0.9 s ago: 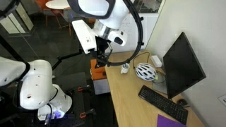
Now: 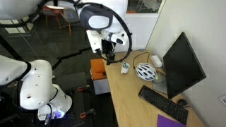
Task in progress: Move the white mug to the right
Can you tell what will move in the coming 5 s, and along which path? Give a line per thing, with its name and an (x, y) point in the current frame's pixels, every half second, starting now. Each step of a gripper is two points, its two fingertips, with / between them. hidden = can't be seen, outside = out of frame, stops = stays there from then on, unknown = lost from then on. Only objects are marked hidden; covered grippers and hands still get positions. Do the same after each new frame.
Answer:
white mug: (125, 68) (125, 68) (125, 68) (125, 68) (125, 68) (125, 68) (125, 68) (125, 68) (125, 68) (125, 70) (127, 74)
gripper: (109, 64)/(105, 54) (113, 73)/(110, 64) (118, 74)/(115, 66) (124, 68)/(120, 62) (124, 68)/(120, 62) (126, 71)/(123, 64) (129, 72)/(125, 65) (129, 72)/(126, 67) (127, 72)/(125, 69) (126, 72)/(125, 71) (129, 75)/(128, 74)

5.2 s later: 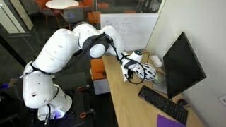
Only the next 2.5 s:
white mug: (128, 76) (121, 83) (119, 83) (121, 84) (123, 84) (125, 84)
gripper: (129, 79)/(129, 78) (121, 86)/(121, 86) (117, 86)/(118, 86) (118, 85)/(118, 85) (119, 86)/(120, 85) (121, 85)/(122, 85)

